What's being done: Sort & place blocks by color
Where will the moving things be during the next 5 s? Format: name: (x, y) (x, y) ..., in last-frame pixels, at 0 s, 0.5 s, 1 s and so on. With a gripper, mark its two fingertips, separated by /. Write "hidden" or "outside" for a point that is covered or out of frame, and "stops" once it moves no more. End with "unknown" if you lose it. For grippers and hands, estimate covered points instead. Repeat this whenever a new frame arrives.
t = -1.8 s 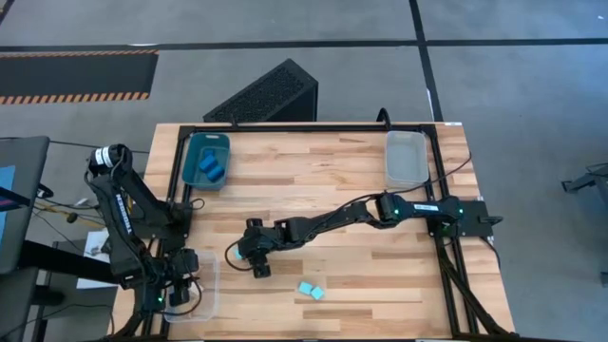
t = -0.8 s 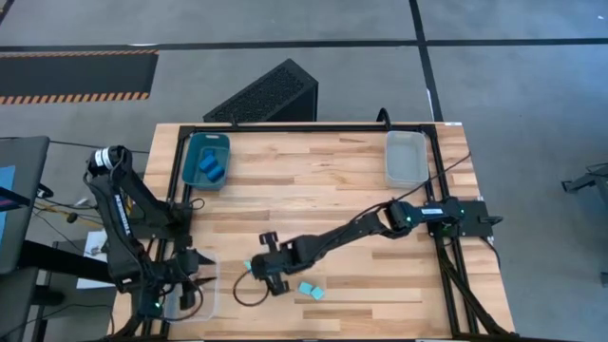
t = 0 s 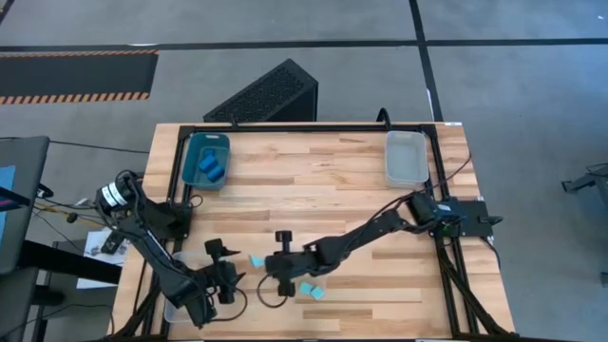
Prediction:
turquoise triangular block: (257, 260) (266, 261) (271, 269) (276, 277) (277, 278) (285, 267) (297, 251) (309, 234) (319, 212) (326, 206) (340, 193)
robot's left gripper: (241, 252)/(245, 271) (260, 246)/(266, 265) (272, 260)/(273, 273) (270, 267)/(271, 278) (278, 272)/(276, 289) (279, 270)/(278, 284) (284, 265)/(283, 271) (310, 237)/(309, 244) (323, 209)/(323, 215) (327, 205)/(326, 212) (323, 189)/(324, 201)
robot's right gripper: (266, 263)/(266, 263) (275, 269)/(275, 269) (276, 271)/(276, 271) (286, 266)/(287, 261) (307, 257)/(309, 250) (310, 269)/(312, 262) (313, 271)/(315, 265) (316, 240)/(320, 232) (319, 219)/(327, 208) (319, 206)/(325, 198) (325, 203)/(329, 198)

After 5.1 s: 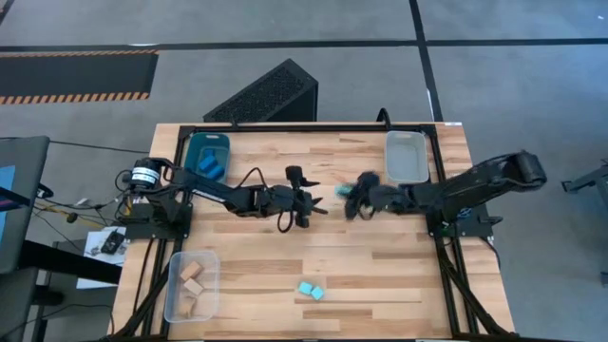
turquoise triangular block: (343, 190) hidden hidden hidden (401, 166) stops
turquoise rectangular block: (305, 288) (305, 288) (305, 288) (305, 288) (305, 288) (305, 288) (310, 272) (315, 252) (321, 232) (322, 227) (322, 224)
robot's left gripper: (321, 184)/(323, 198) (323, 193)/(322, 208) (320, 197)/(319, 212) (315, 208)/(314, 223) (307, 271)/(299, 286) (311, 283)/(305, 298) (309, 279)/(303, 292) (312, 271)/(310, 278) (320, 228)/(319, 235) (319, 219)/(319, 226) (321, 222)/(321, 229)
robot's right gripper: (335, 194)/(339, 189) (387, 154)/(394, 152) (397, 162)/(406, 160) (390, 158)/(403, 154) (364, 182)/(375, 176) (356, 206)/(366, 199) (352, 208)/(362, 200) (349, 210)/(359, 202) (329, 226)/(336, 217) (320, 228)/(327, 219) (318, 227)/(322, 222)

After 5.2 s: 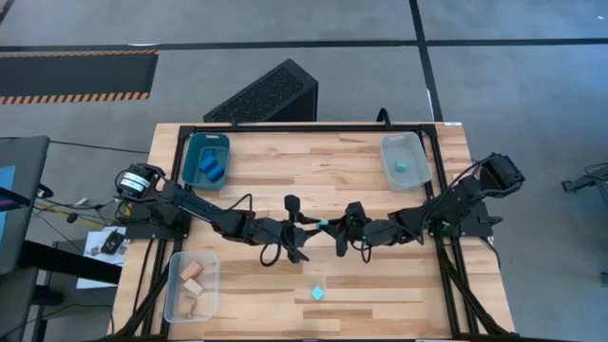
turquoise rectangular block: (322, 224) (374, 169) hidden hidden hidden hidden (394, 169) stops
turquoise cube: (317, 293) (317, 293) (317, 293) (317, 293) (317, 293) (317, 293) (319, 289) (323, 282) (333, 268) stops
robot's left gripper: (321, 221)/(321, 229) (316, 233)/(314, 246) (311, 253)/(307, 266) (308, 264)/(302, 277) (310, 264)/(303, 278) (321, 286)/(312, 299) (326, 285)/(318, 298) (326, 279)/(323, 286) (337, 266)/(334, 273) stops
robot's right gripper: (319, 225)/(321, 222) (367, 171)/(371, 170) (397, 163)/(401, 162) (396, 170)/(405, 168) (387, 162)/(400, 159) (368, 175)/(379, 170) (350, 204)/(359, 196) (343, 237)/(348, 224) (339, 278)/(339, 262) (332, 280)/(332, 264) (330, 270)/(331, 254)

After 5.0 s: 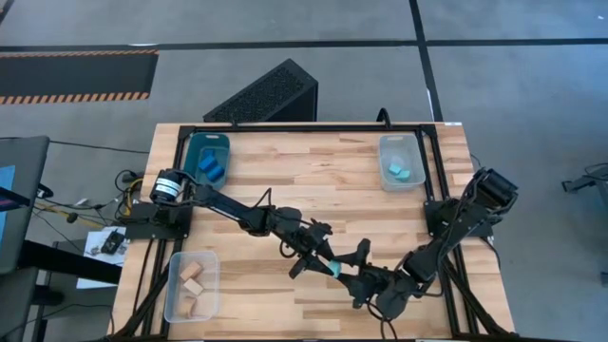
turquoise cube: (333, 269) (333, 269) (341, 254) (351, 235) hidden hidden hidden hidden (393, 155) stops
robot's left gripper: (337, 268)/(333, 275) (337, 269)/(333, 275) (340, 260)/(335, 268) (338, 237)/(333, 249) (321, 220)/(319, 233) (314, 221)/(312, 236) (311, 216)/(311, 231) (296, 203)/(298, 219) (259, 174)/(265, 188) (238, 177)/(241, 192) (231, 178)/(234, 193)
robot's right gripper: (330, 270)/(331, 254) (329, 267)/(330, 256) (330, 262)/(332, 252) (348, 238)/(350, 230) (366, 189)/(373, 183) (387, 157)/(394, 153) (389, 163)/(401, 158) (365, 167)/(377, 158) (350, 208)/(354, 190) (358, 201)/(358, 185) (376, 195)/(376, 178)

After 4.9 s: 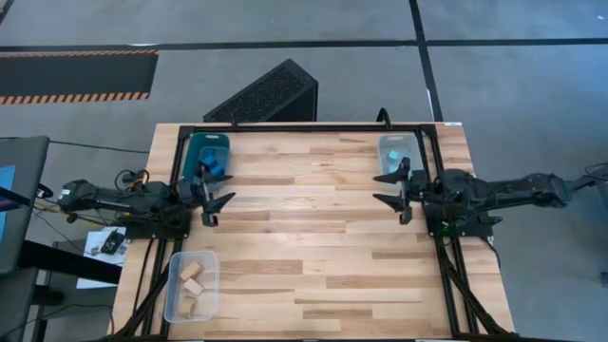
robot's left gripper: (233, 177)/(235, 193) (232, 183)/(233, 186) (235, 191)/(235, 191) (237, 197)/(237, 197) stops
robot's right gripper: (373, 194)/(373, 178) (381, 190)/(381, 184) (382, 190)/(382, 189) stops

